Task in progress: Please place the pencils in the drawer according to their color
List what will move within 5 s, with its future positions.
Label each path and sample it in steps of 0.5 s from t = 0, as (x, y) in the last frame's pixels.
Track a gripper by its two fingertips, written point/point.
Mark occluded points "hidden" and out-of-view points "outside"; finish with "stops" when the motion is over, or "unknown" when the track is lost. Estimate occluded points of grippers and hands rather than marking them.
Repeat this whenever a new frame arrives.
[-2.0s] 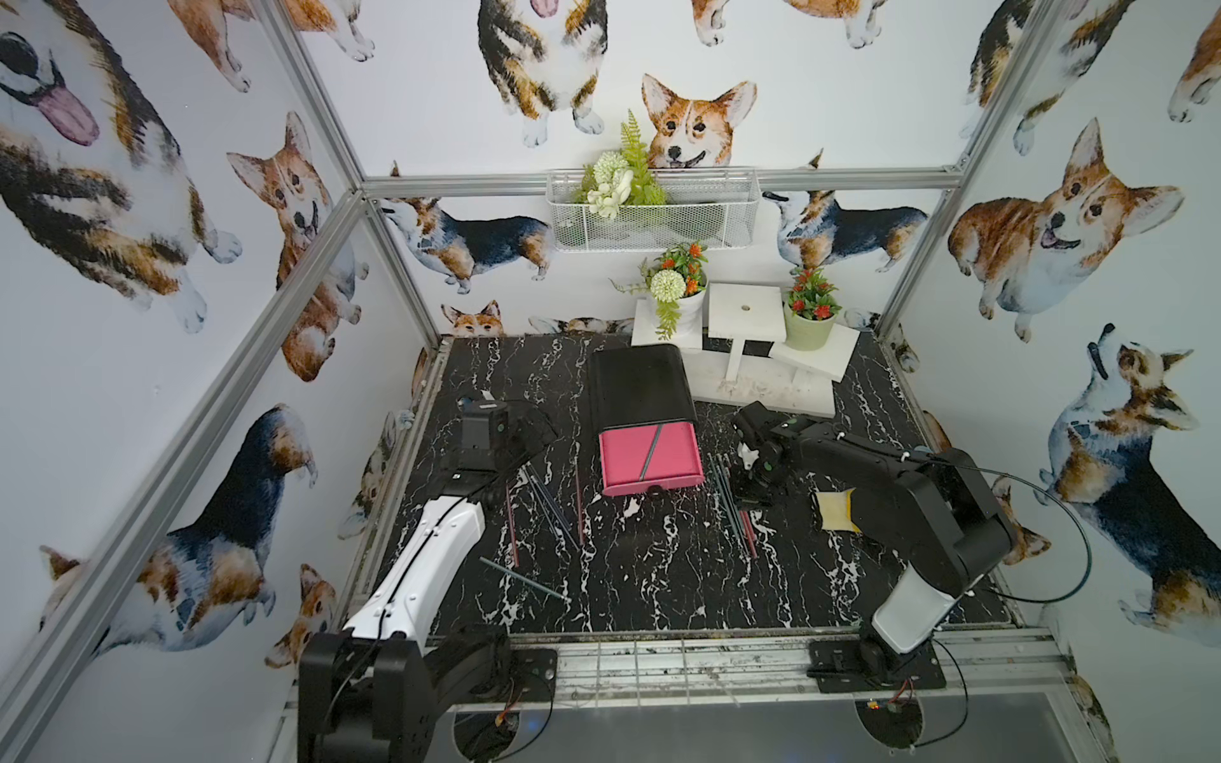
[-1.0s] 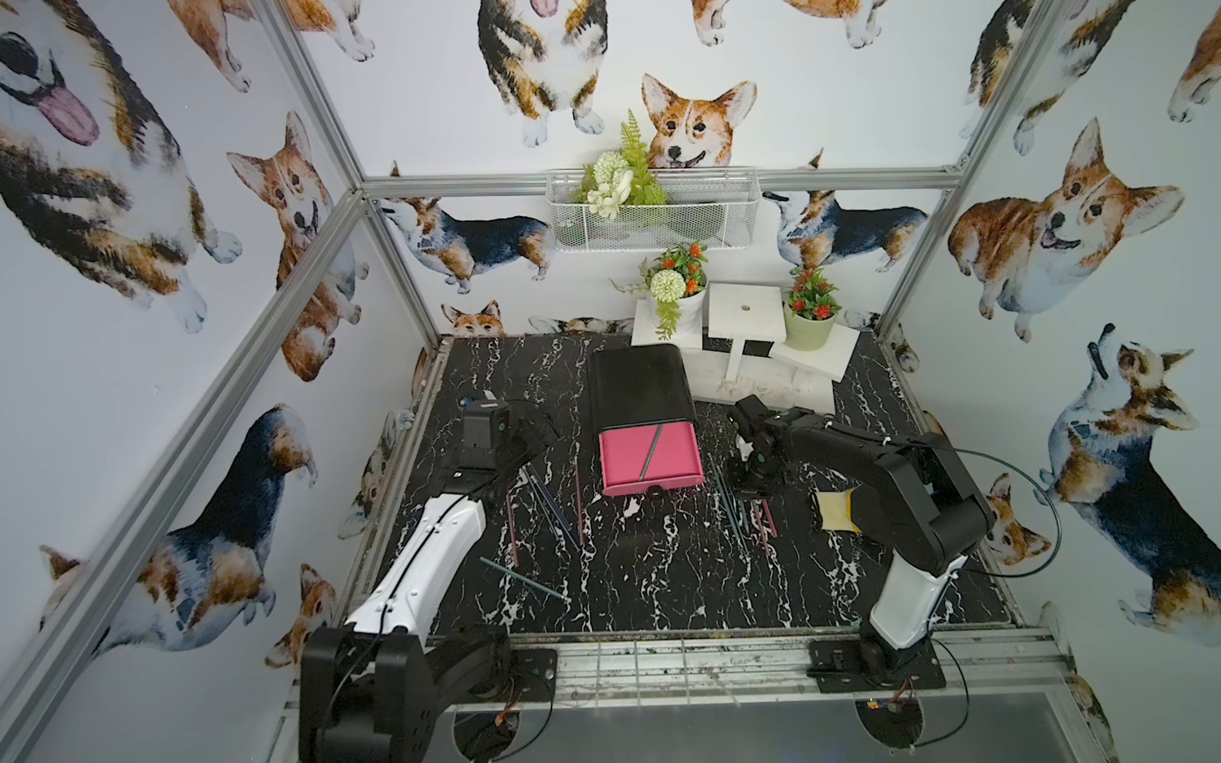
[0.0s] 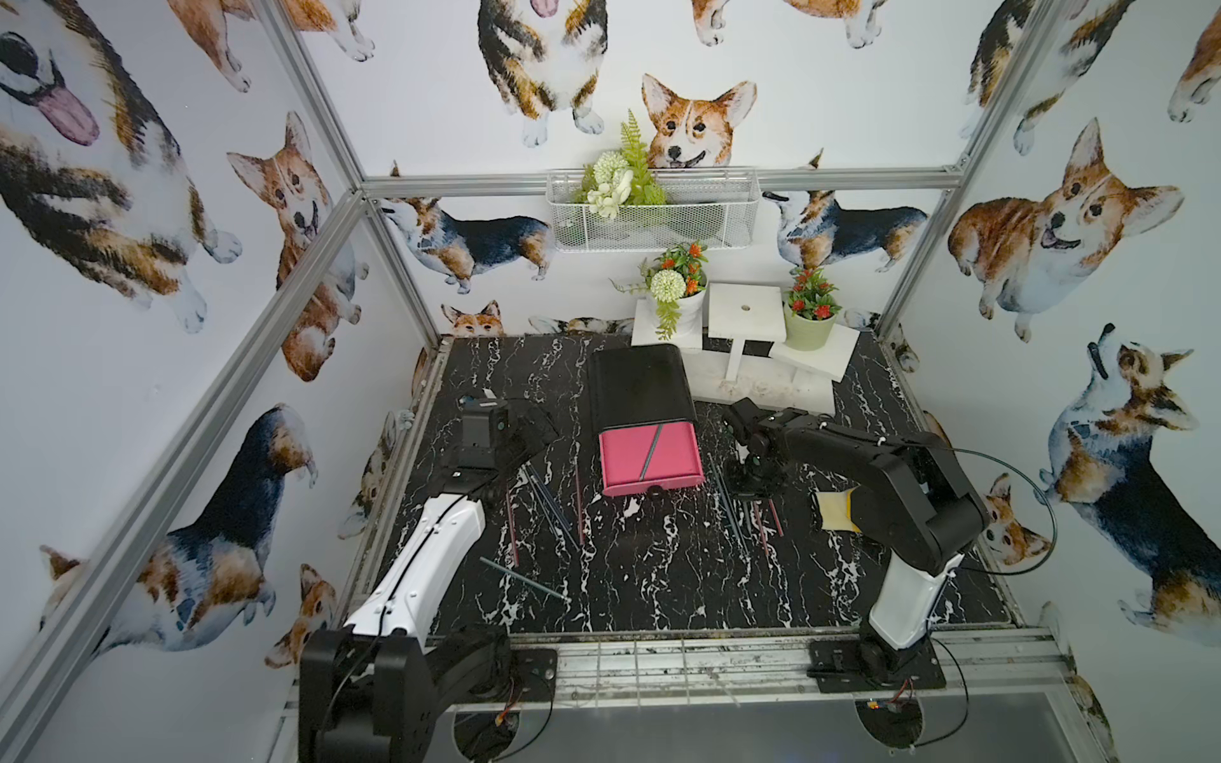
green pencil: (729, 507) (729, 507) (726, 489) (691, 481) (666, 470) (663, 463) (664, 457) (658, 456) stops
right gripper: (738, 490)/(765, 490) (745, 474)/(763, 478) (728, 489)/(736, 495) (690, 485)/(694, 491) (663, 472)/(667, 478) (659, 464)/(664, 470) (660, 457)/(665, 463) (655, 449)/(664, 457) (649, 440)/(663, 451) (675, 439)/(690, 453) (754, 489)/(767, 503)

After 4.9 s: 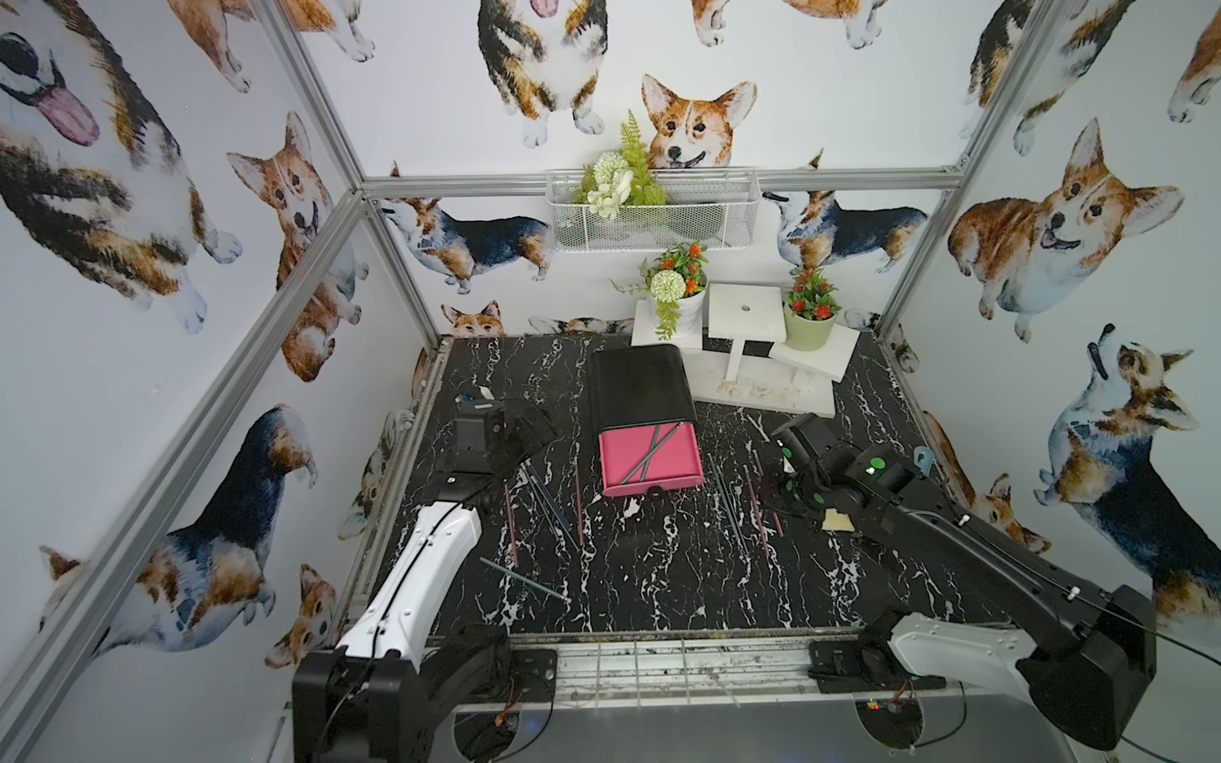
green pencil: (729, 513) (729, 513) (729, 513) (729, 513) (729, 513) (729, 513) (730, 514) (732, 514) (729, 513) (704, 515) (680, 521)
right gripper: (759, 486)/(773, 502) (735, 498)/(746, 509) (727, 497)/(740, 505) (721, 496)/(734, 501) (719, 497)/(732, 501) (719, 499)/(731, 502) (725, 497)/(735, 501) (736, 489)/(745, 495) (731, 493)/(739, 500) (709, 516)/(716, 524) (693, 535)/(701, 544)

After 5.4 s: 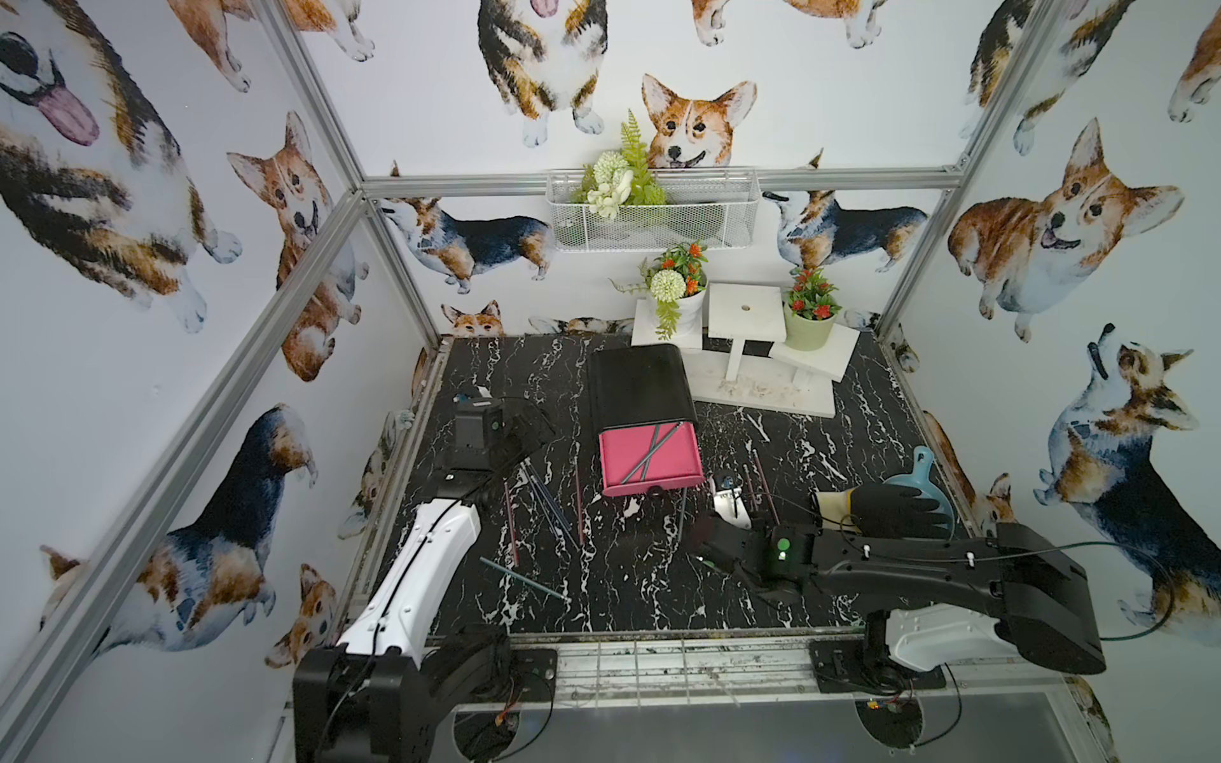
left gripper: (551, 429)/(540, 412) (580, 513)/(567, 494) (591, 533)/(581, 511) (596, 546)/(589, 521) stops
right gripper: (687, 542)/(696, 551) (744, 511)/(754, 528) (720, 522)/(731, 536) (695, 520)/(706, 531) (676, 508)/(686, 518) (686, 507)/(697, 516) (721, 500)/(731, 515) (701, 511)/(711, 523) (686, 509)/(696, 520) (689, 510)/(701, 520) (698, 511)/(710, 522)

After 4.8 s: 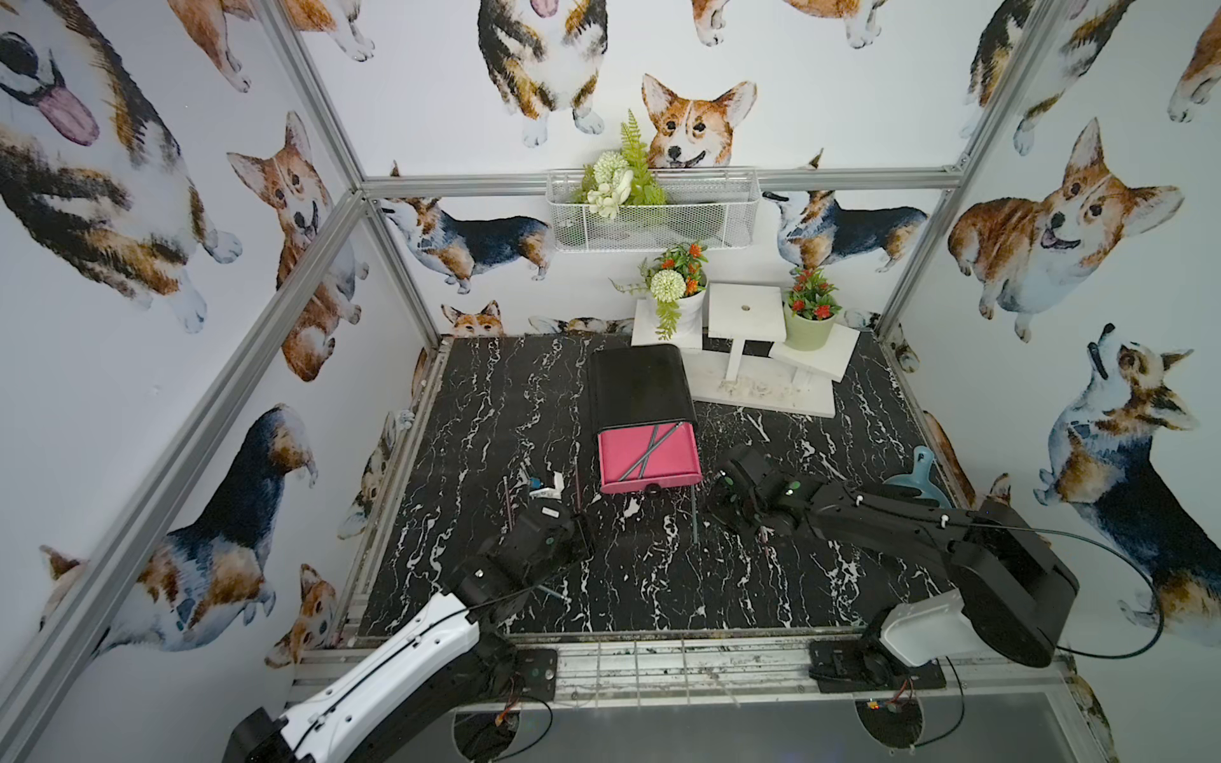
green pencil: (694, 519) (694, 519) (694, 519) (694, 519) (695, 518) (711, 511) (735, 490) (715, 465) (681, 485) (631, 549) (610, 574)
right gripper: (702, 507)/(714, 519) (693, 517)/(706, 526) (691, 527)/(704, 534) (694, 530)/(708, 536) (695, 528)/(707, 534) (710, 526)/(718, 531) (733, 519)/(740, 525) (717, 511)/(723, 519) (687, 525)/(691, 530) (684, 508)/(689, 515) (694, 505)/(700, 513)

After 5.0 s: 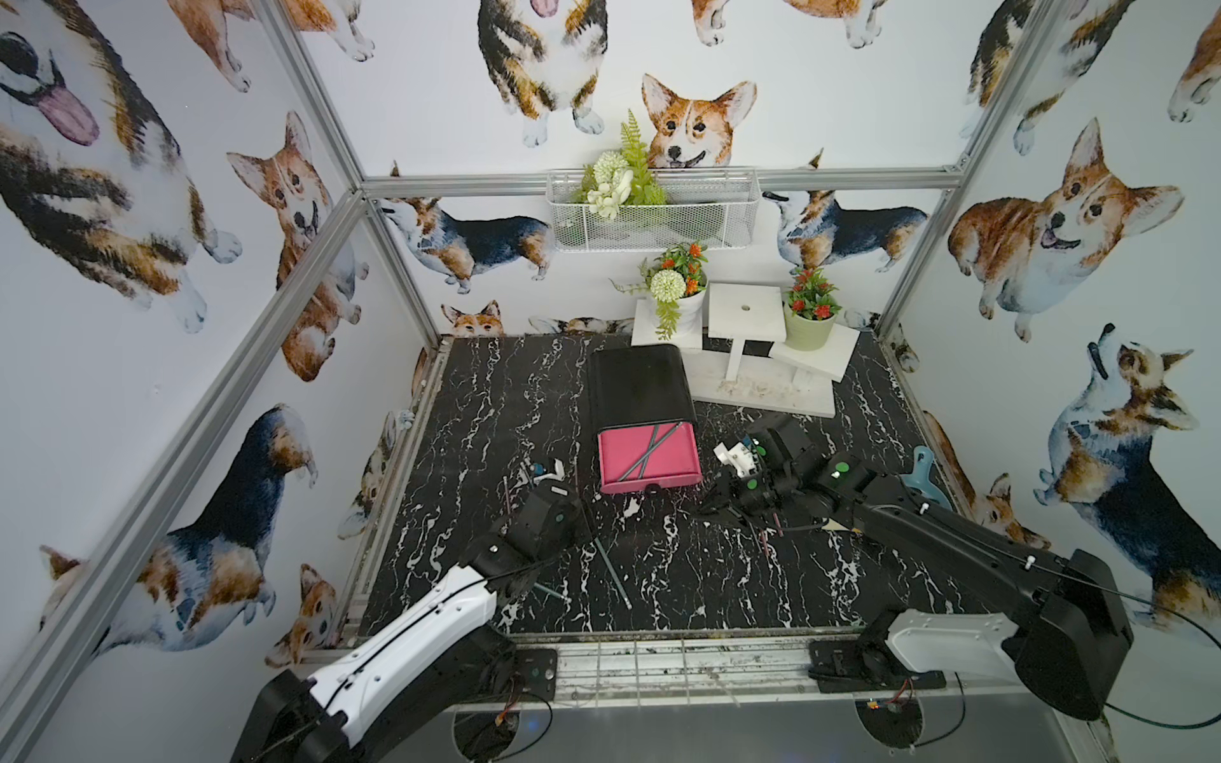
green pencil: (523, 578) (523, 578) (523, 578) (523, 578) (523, 578) (523, 578) (523, 556) (523, 535) (554, 504) (594, 472) (629, 449)
left gripper: (586, 530)/(578, 507) (586, 532)/(578, 509) (586, 532)/(576, 511) (572, 561)/(563, 543) (541, 584)/(538, 564) (521, 582)/(525, 572) (521, 560)/(526, 551) (521, 538)/(526, 531) (551, 509)/(554, 502) (590, 477)/(589, 471) (624, 454)/(620, 448)
right gripper: (694, 505)/(700, 513) (708, 490)/(715, 502) (708, 477)/(721, 488) (735, 479)/(746, 490) (745, 490)/(756, 500) (744, 492)/(756, 502) (746, 486)/(757, 497) (748, 480)/(759, 493) (757, 477)/(768, 492) (768, 475)/(779, 491) (779, 473)/(790, 490)

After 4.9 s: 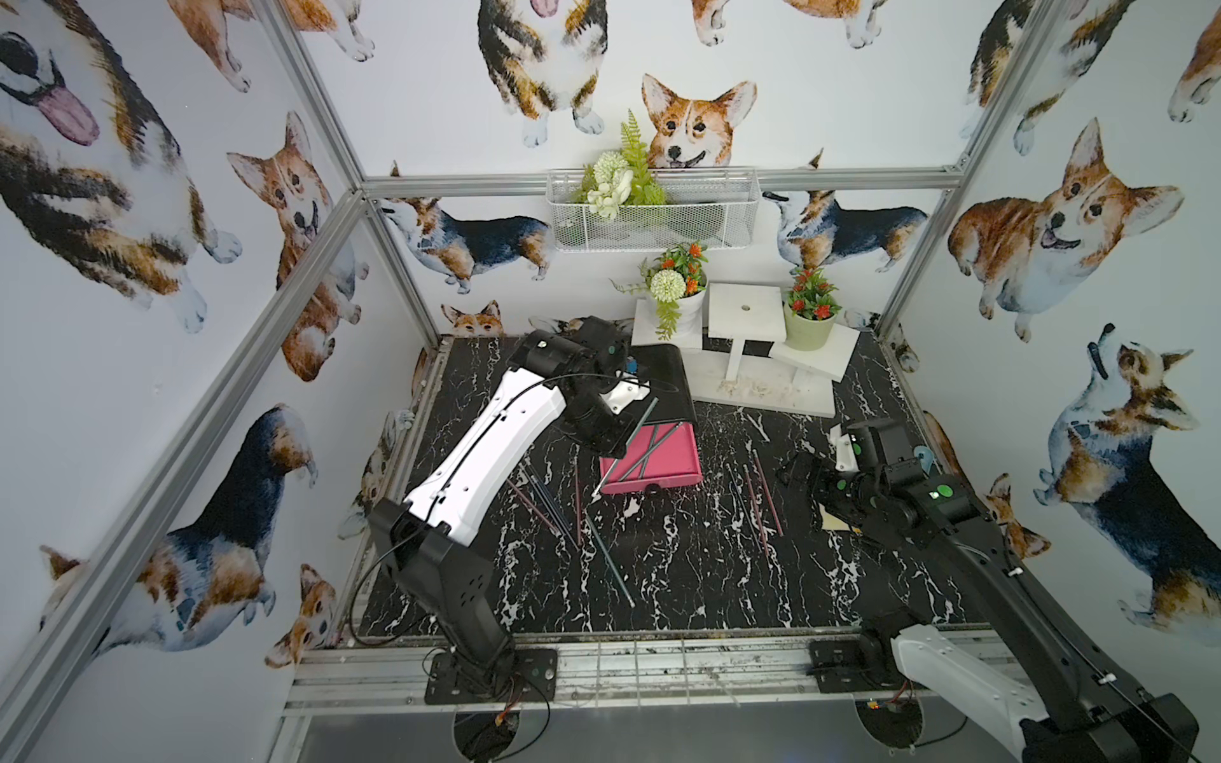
left gripper: (620, 452)/(616, 446) (636, 459)/(630, 453) (637, 462)/(631, 456) (638, 461)/(633, 456) (643, 453)/(635, 447) (646, 447)/(635, 441) (642, 447)/(628, 441) (630, 508)/(617, 502) (622, 578)/(609, 570) (624, 584)/(610, 582) (621, 590)/(609, 592)
right gripper: (776, 473)/(788, 490) (787, 472)/(799, 489) (793, 474)/(805, 491) (797, 475)/(808, 492) (797, 476)/(809, 493) (797, 477)/(809, 494) (797, 477)/(809, 494) (802, 479)/(813, 496) (807, 481)/(818, 498) stops

